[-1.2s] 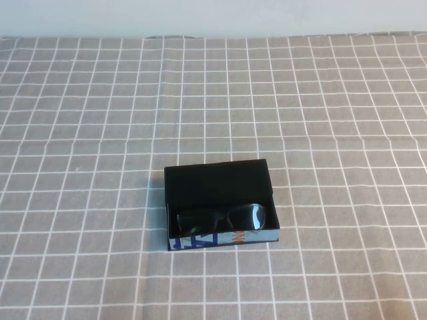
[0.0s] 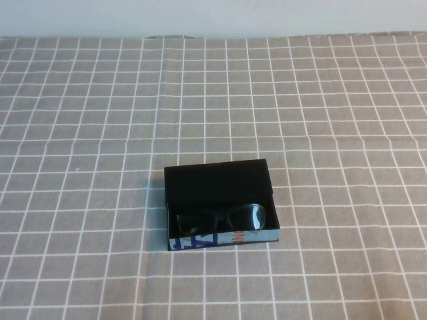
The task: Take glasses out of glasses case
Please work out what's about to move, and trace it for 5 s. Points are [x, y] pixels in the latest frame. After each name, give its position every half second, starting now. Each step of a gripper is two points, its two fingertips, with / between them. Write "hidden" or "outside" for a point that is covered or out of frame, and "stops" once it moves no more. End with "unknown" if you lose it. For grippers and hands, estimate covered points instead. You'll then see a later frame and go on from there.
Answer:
black glasses: [221, 219] [221, 219] [221, 219] [221, 219] [222, 222] [222, 225] [223, 227] [223, 227] [225, 221] [250, 192] [307, 214]
black robot gripper: outside outside outside [347, 211]/[335, 198] [309, 220]/[297, 205] [270, 229]/[260, 213] [248, 236]/[238, 219] [247, 239]/[239, 223] [247, 237]/[240, 221] [248, 206]/[240, 193] [297, 214]/[288, 204]

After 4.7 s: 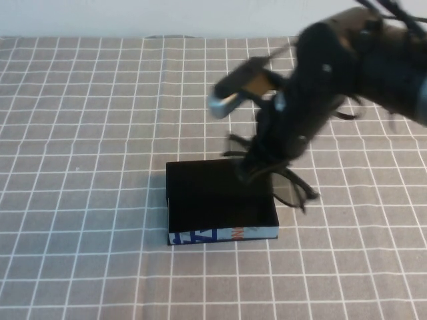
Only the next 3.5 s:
black glasses: [272, 173] [330, 241] [326, 241] stops
black robot gripper: [248, 182]/[240, 172] [330, 235]/[320, 225] [361, 233]/[346, 217] [386, 231]/[366, 210] outside outside outside outside

